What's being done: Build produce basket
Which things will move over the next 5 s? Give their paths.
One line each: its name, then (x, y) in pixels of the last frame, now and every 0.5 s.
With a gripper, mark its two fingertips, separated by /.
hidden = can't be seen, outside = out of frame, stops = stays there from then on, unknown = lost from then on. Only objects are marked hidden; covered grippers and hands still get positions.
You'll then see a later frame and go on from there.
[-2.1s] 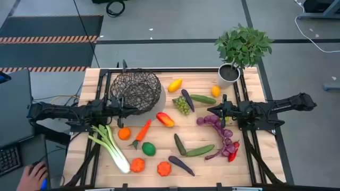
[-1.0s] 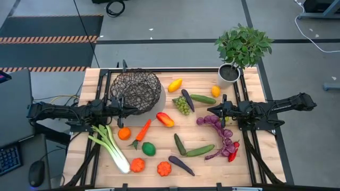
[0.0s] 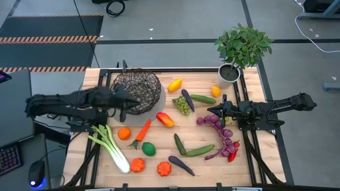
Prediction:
orange: (124, 133) (124, 133) (124, 133) (124, 133) (124, 133) (124, 133) (124, 133) (123, 135) (121, 139) stops
robot's left gripper: (141, 103)/(141, 104) (153, 92)/(153, 93) (156, 82)/(156, 82) (142, 99)/(144, 103) (121, 114)/(129, 119) (118, 129)/(127, 133) (117, 129)/(124, 136) (123, 128)/(129, 136) (121, 134)/(127, 141) (124, 136)/(130, 141) (126, 137)/(130, 140)
robot's right gripper: (207, 109)/(207, 109) (207, 109)/(207, 109) (208, 105)/(208, 105) (203, 94)/(203, 94) (199, 86)/(200, 85) (200, 90)/(200, 90) (196, 96)/(199, 92) (195, 98)/(200, 93) stops

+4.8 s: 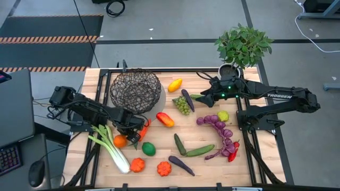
robot's left gripper: (127, 136)/(131, 140) (129, 132)/(133, 135) (135, 127)/(143, 133) (139, 132)/(147, 138) (139, 134)/(148, 139) (145, 127)/(153, 134) (153, 118)/(159, 125) (151, 106)/(158, 112) (150, 102)/(158, 107) stops
robot's right gripper: (196, 99)/(200, 94) (196, 99)/(200, 94) (196, 101)/(200, 95) (197, 104)/(201, 98) (201, 110)/(206, 103) (201, 116)/(206, 109) (198, 119)/(204, 113) (194, 116)/(200, 109) (184, 104)/(190, 97) stops

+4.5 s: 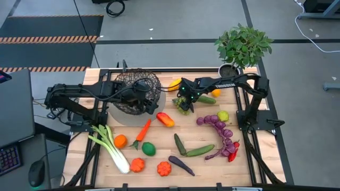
green grapes: (182, 106) (182, 105) (182, 104) (179, 102) (163, 93) (148, 84) (144, 90) (139, 97) (138, 100) stops
robot's left gripper: (150, 102)/(158, 106) (151, 102)/(158, 106) (149, 103)/(156, 108) (141, 101)/(147, 106) (137, 93)/(143, 97) (140, 89)/(145, 94) (140, 90)/(145, 94) (140, 90)/(145, 94) (140, 89)/(145, 93) (141, 90)/(147, 94) (142, 91)/(148, 94)
robot's right gripper: (182, 108)/(188, 101) (182, 106)/(189, 99) (182, 107)/(185, 105) (179, 102)/(179, 102) (157, 80)/(157, 80) (149, 84)/(150, 84) (149, 83)/(155, 80) (179, 93)/(185, 87) (193, 106)/(199, 100) (199, 108)/(206, 104) (190, 109)/(198, 106)

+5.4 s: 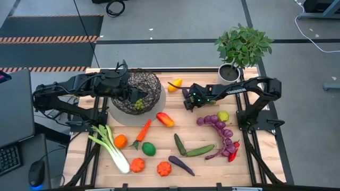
purple eggplant: (188, 100) (188, 99) (188, 99) (187, 99) (187, 100) (185, 100) (183, 98) stops
robot's left gripper: (142, 91)/(148, 94) (142, 92)/(148, 96) (142, 94)/(147, 98) (142, 94)/(147, 97) (142, 94)/(147, 98) (143, 95)/(148, 99) (143, 98)/(147, 103) (142, 96)/(147, 100) (142, 94)/(148, 98) (142, 92)/(148, 95) (142, 93)/(148, 95)
robot's right gripper: (186, 108)/(193, 106) (183, 111)/(188, 107) (185, 108)/(187, 106) (185, 114)/(185, 114) (182, 103)/(188, 102) (178, 101)/(185, 103) (182, 100)/(187, 101) (183, 101)/(187, 100) (191, 93)/(193, 88) (190, 94)/(191, 86) (189, 98)/(189, 91)

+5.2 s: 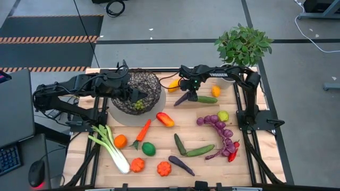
purple eggplant: (183, 98) (183, 98) (181, 98) (180, 99) (177, 95) (172, 89) (154, 80) (150, 78) (146, 90) (144, 94) (144, 94)
robot's left gripper: (142, 93)/(148, 95) (142, 93)/(148, 95) (142, 92)/(148, 95) (142, 92)/(148, 95) (142, 92)/(148, 95) (142, 93)/(148, 95) (143, 89)/(149, 93) (143, 72)/(148, 77) (141, 62)/(146, 66) (138, 64)/(144, 63) (152, 68)/(158, 68)
robot's right gripper: (189, 98)/(190, 91) (189, 98)/(189, 92) (190, 100)/(190, 94) (188, 102)/(188, 98) (184, 101)/(184, 97) (180, 94)/(181, 90) (157, 88)/(159, 85) (153, 86)/(156, 84) (151, 84)/(156, 80) (169, 84)/(174, 80) (185, 87)/(190, 81)

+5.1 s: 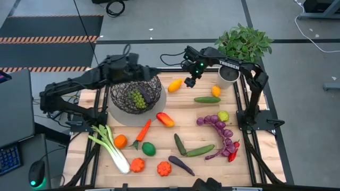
green cucumber: (207, 100) (207, 100) (207, 100) (207, 102) (207, 105) (205, 106) (199, 103) (188, 101) (177, 98) (174, 98) (171, 97)
robot's left gripper: (158, 70)/(163, 71) (158, 71)/(162, 73) (164, 78)/(169, 79) (165, 86)/(171, 87) (165, 86)/(171, 87) (167, 88)/(172, 91) (168, 84)/(172, 85) (154, 78)/(157, 81) (142, 76)/(144, 79) (138, 79)/(143, 83) (144, 76)/(151, 78)
robot's right gripper: (188, 87)/(192, 81) (204, 96)/(209, 90) (208, 103)/(211, 96) (208, 109)/(210, 101) (207, 110)/(209, 105) (205, 110)/(206, 107) (196, 106)/(198, 104) (187, 106)/(189, 103) (175, 102)/(177, 100) (172, 102)/(173, 100) (167, 97)/(168, 95)

